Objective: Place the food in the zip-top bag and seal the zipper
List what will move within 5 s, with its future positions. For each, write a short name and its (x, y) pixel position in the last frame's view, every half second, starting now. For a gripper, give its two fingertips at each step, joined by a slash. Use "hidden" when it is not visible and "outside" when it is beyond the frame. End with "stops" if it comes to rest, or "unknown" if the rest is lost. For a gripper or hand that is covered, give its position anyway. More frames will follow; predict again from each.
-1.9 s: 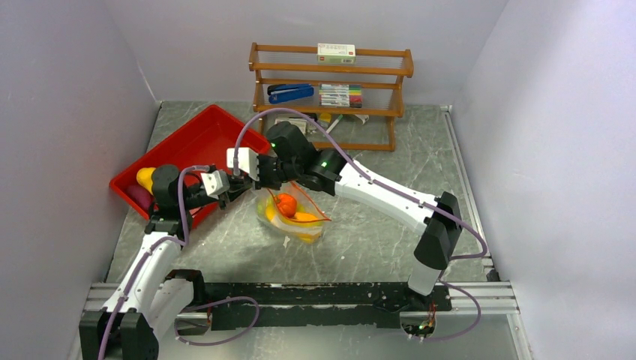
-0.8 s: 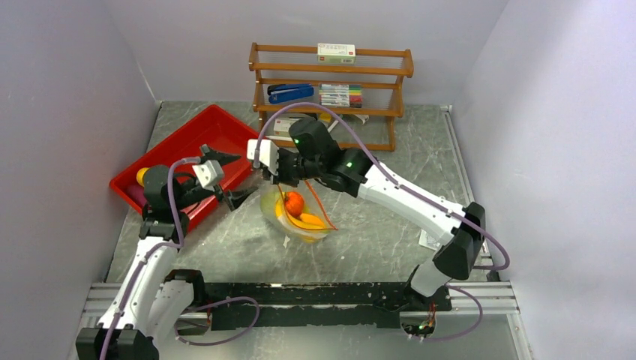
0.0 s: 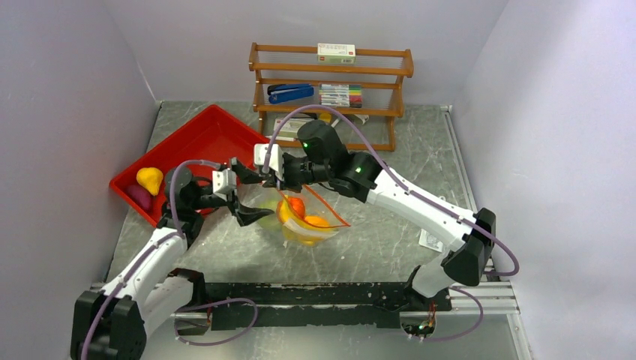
robot's left gripper: (269, 180)/(273, 210) (277, 180)/(278, 202) (278, 190)/(278, 192) (275, 190)/(275, 192) (267, 193)/(267, 195) (263, 204)/(263, 206) (252, 158)/(254, 160) (261, 178)/(261, 177) (264, 188)/(264, 186) stops
robot's right gripper: (263, 182)/(263, 181) (262, 185)/(262, 184) (266, 186)/(266, 184) (277, 183)/(277, 182) (282, 191)/(282, 190) (284, 190)/(284, 188) (287, 191)/(287, 190) (282, 186)/(282, 184) (278, 184)/(278, 183) stops

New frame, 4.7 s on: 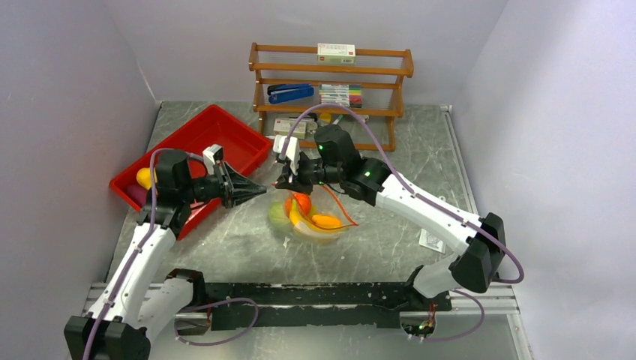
robot's left gripper: (264, 189)/(264, 187) (246, 172)/(252, 174) (257, 177)/(264, 209) (287, 203)/(287, 206) (284, 203)/(284, 205) (269, 168)/(279, 198) (268, 172)/(277, 200) (279, 188)/(280, 210) (286, 189)/(284, 216) (287, 202)/(287, 204) (279, 177)/(286, 208)
robot's right gripper: (276, 183)/(277, 182) (277, 184)/(277, 183) (275, 188)/(275, 187) (272, 191)/(273, 190) (285, 193)/(285, 192) (288, 193)/(289, 192) (288, 194)/(288, 193) (288, 197)/(288, 195) (287, 198)/(288, 197) (293, 201)/(294, 198) (301, 203)/(302, 201)

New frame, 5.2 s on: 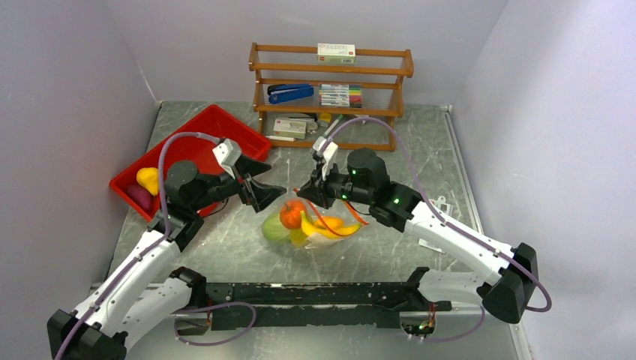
robot's left gripper: (271, 166)/(285, 188) (256, 170)/(275, 173) (262, 169)/(278, 192) (279, 182)/(282, 204) (281, 204)/(282, 218) (287, 204)/(288, 206) (286, 202)/(286, 205) (286, 205)/(287, 207) (288, 208)/(288, 210) (288, 209)/(289, 211) (290, 215)/(291, 221)
robot's right gripper: (298, 191)/(300, 189) (297, 161)/(298, 160) (283, 175)/(284, 174) (280, 195)/(281, 193) (283, 207)/(283, 206) (284, 192)/(293, 186) (337, 180)/(347, 197) (351, 199)/(359, 220) (360, 197)/(365, 218) (355, 193)/(358, 208) (341, 176)/(342, 176)

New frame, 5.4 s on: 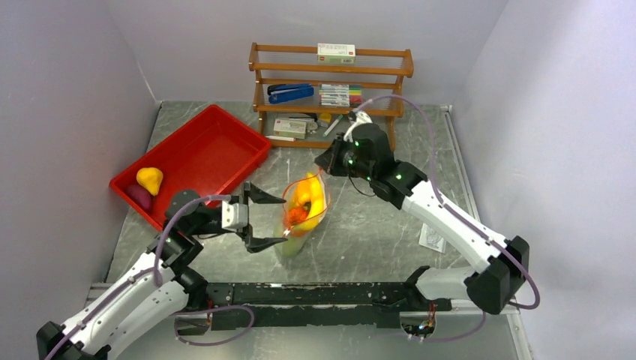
clear zip-top bag of toy food: (301, 214) (293, 210) (291, 213) (289, 215) (284, 221) (283, 224) (285, 217) (289, 220) (291, 218) (292, 222) (293, 224)
robot's left gripper: (286, 202)/(287, 236) (281, 197)/(279, 234) (298, 183)/(289, 219) (322, 206)/(305, 236) (317, 227)/(315, 229) (310, 218)/(309, 220) (306, 195)/(306, 197) (307, 199)/(307, 201) (306, 188)/(306, 212) (318, 195)/(316, 217) (316, 207)/(314, 217)
robot's right gripper: (317, 160)/(317, 160) (280, 159)/(280, 159) (270, 165)/(271, 164) (258, 167)/(258, 166) (253, 165)/(254, 165) (296, 163)/(310, 153) (324, 192)/(334, 174) (317, 213)/(321, 199) (317, 209)/(317, 208) (309, 216)/(309, 215) (308, 216)/(308, 215)

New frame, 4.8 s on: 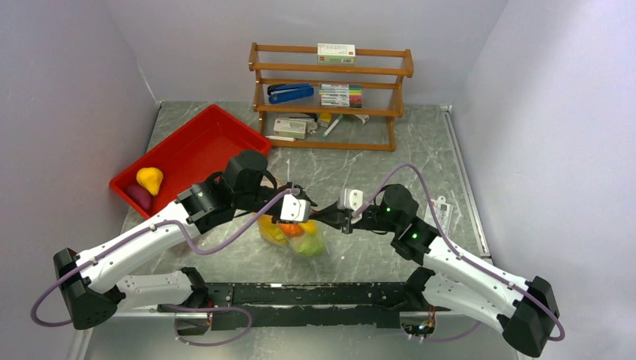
robot's left gripper: (317, 205)/(315, 216) (315, 211)/(314, 214) (309, 205)/(308, 208) (308, 204)/(307, 207) (308, 204)/(308, 207) (308, 205)/(308, 208) (307, 206)/(307, 209) (309, 204)/(308, 210) (307, 199)/(306, 209) stops
robot's right gripper: (309, 216)/(309, 215) (308, 217)/(308, 216) (314, 212)/(314, 211) (309, 214)/(310, 210) (308, 205)/(308, 204) (316, 203)/(316, 202) (311, 218)/(314, 206) (307, 209)/(308, 209) (307, 208)/(307, 208) (312, 209)/(312, 208) (312, 214)/(314, 206)

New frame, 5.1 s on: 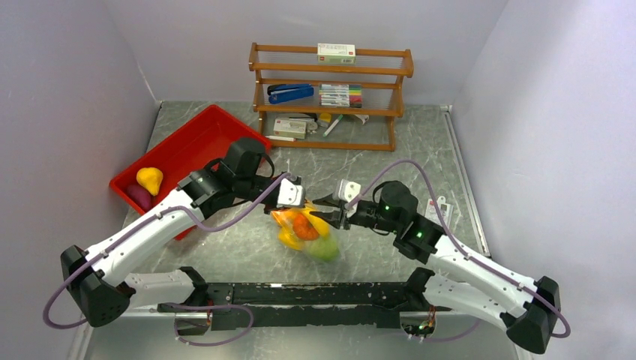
clear zip-top bag of toy food: (304, 227) (304, 225) (305, 227) (306, 228) (299, 223) (289, 219) (291, 221) (298, 220) (308, 220) (315, 210) (320, 191)
robot's left gripper: (305, 202)/(305, 205) (306, 203)/(305, 205) (303, 208)/(302, 212) (294, 205)/(293, 209) (276, 202)/(276, 205) (269, 200)/(269, 204) (275, 201)/(275, 204) (276, 198)/(276, 201) (265, 201)/(266, 204) (266, 197)/(266, 201) (283, 141)/(284, 144)
robot's right gripper: (310, 211)/(312, 202) (308, 202)/(308, 201) (315, 207)/(315, 206) (328, 204)/(328, 203) (346, 190)/(347, 189) (340, 182)/(347, 172) (301, 211)/(304, 191) (298, 198)/(299, 197) (322, 195)/(322, 195) (327, 191)/(328, 191) (342, 140)/(342, 139)

